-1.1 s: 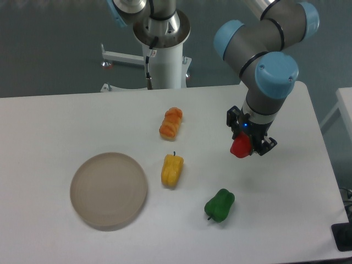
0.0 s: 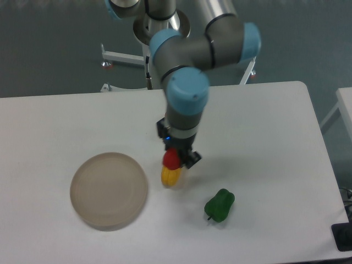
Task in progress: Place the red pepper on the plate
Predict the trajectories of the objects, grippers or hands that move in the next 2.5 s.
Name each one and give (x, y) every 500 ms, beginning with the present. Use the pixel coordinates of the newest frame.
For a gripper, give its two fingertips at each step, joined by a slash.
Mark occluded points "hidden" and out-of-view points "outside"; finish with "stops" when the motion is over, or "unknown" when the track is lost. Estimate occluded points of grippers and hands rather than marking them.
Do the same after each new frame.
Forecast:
red bell pepper: (174, 157) (123, 183) (106, 191) stops
gripper: (182, 157)/(176, 151) (125, 186)/(119, 181) (113, 195)/(103, 184) (118, 198)/(99, 177) (185, 184)/(158, 167) (231, 160)/(208, 138)

